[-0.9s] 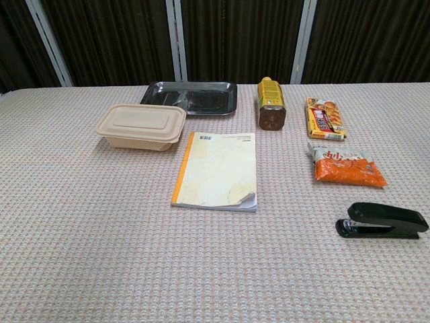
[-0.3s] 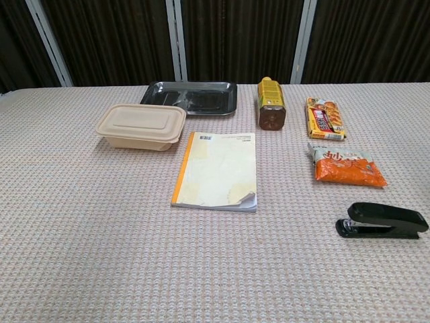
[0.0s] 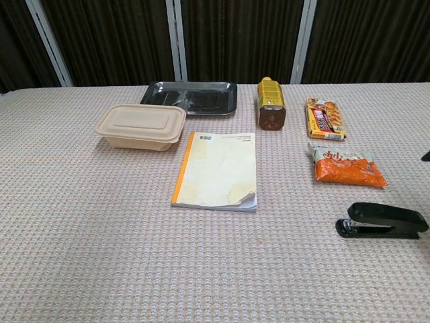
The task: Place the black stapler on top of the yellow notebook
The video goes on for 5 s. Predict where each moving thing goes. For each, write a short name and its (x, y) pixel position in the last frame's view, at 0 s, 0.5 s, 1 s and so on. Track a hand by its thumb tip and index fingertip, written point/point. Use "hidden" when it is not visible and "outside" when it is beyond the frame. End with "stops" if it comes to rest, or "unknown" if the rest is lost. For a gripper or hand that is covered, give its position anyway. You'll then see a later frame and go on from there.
black stapler: (382, 221) (382, 221) (382, 221) (383, 219) (372, 213) (319, 196) (239, 174) (206, 174) (198, 175) (208, 171) (215, 171)
robot hand: (429, 225)/(421, 159) (404, 243)/(378, 188) (373, 232)/(361, 209) (368, 228)/(364, 207) (353, 220)/(352, 201) (301, 205)/(300, 186) (227, 183)/(224, 165) (193, 182)/(188, 164) (186, 183)/(181, 166) (197, 179)/(190, 162) (203, 178)/(194, 158)

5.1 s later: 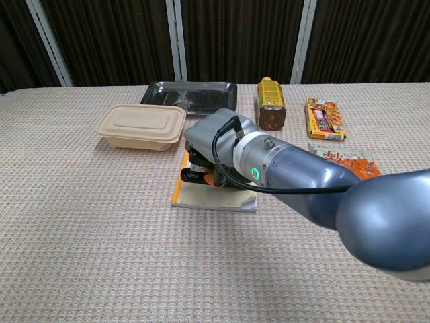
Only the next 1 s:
robot hand: (204, 178)/(194, 157) (206, 177)/(175, 133) (269, 154)/(228, 90)

